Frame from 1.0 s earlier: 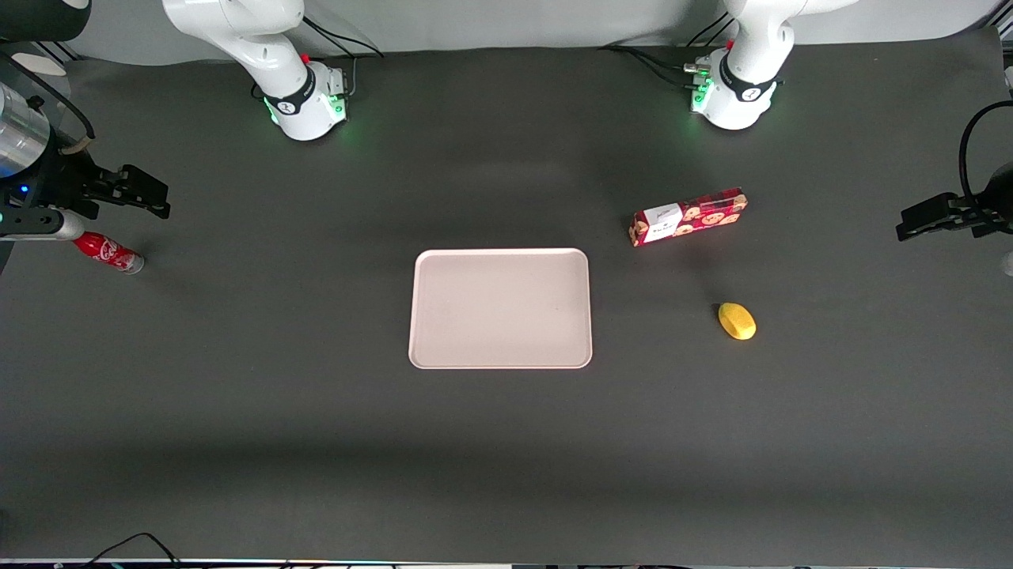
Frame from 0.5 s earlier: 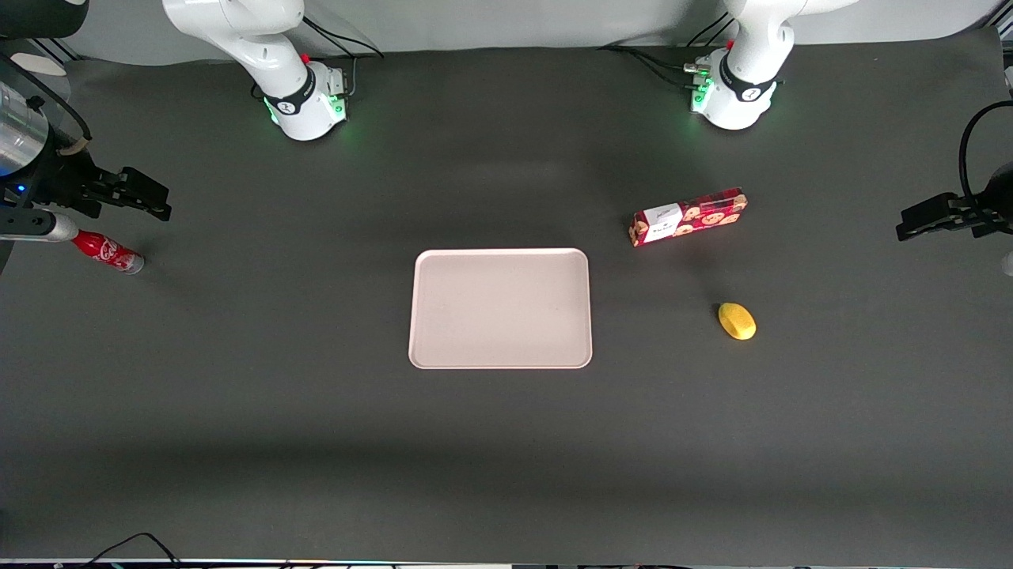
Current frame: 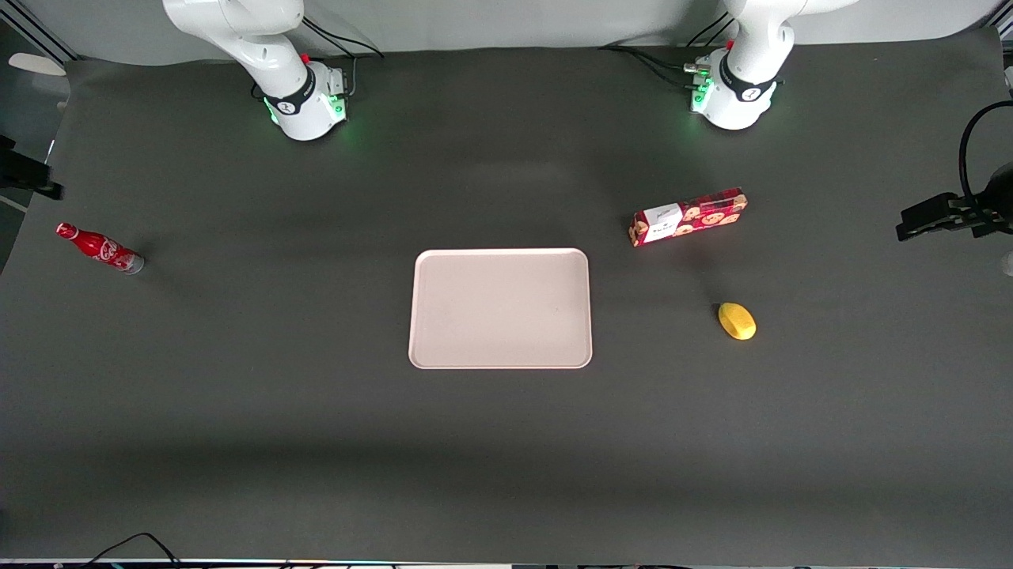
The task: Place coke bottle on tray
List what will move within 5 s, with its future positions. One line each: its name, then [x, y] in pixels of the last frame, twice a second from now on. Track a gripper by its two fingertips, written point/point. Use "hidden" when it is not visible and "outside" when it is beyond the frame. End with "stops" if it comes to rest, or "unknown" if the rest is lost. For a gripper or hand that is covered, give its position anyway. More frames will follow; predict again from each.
red coke bottle: [104, 250] [104, 250] [104, 250] [104, 250] [104, 250] [104, 250] [101, 251] [97, 250] [92, 244] [183, 212] [337, 235]
gripper: [4, 200]/[68, 196] outside/[25, 209] [20, 230]/[69, 221] [35, 242]/[80, 232] [51, 247]/[83, 239] [48, 242]/[80, 235] [59, 241]/[75, 237] [53, 246]/[69, 242] [31, 238]/[49, 233] [117, 189]/[139, 187] [316, 217]/[336, 219]

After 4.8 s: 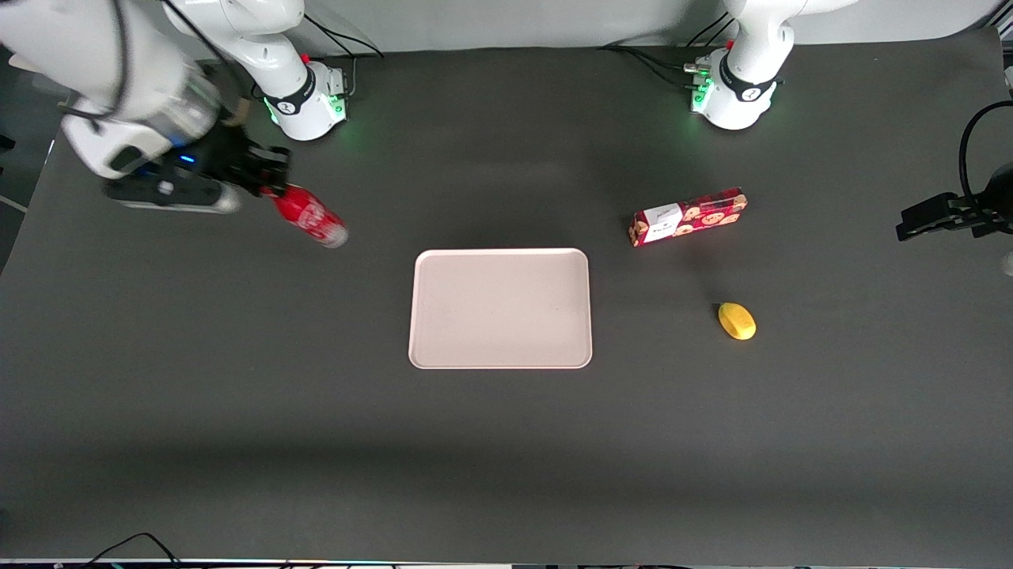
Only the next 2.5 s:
red coke bottle: [309, 213] [399, 283] [439, 308] stops
gripper: [267, 192]/[287, 194] [382, 278]/[399, 282] [414, 296]/[429, 302] [400, 290]/[438, 304] [246, 244]/[310, 254] [63, 234]/[128, 238]

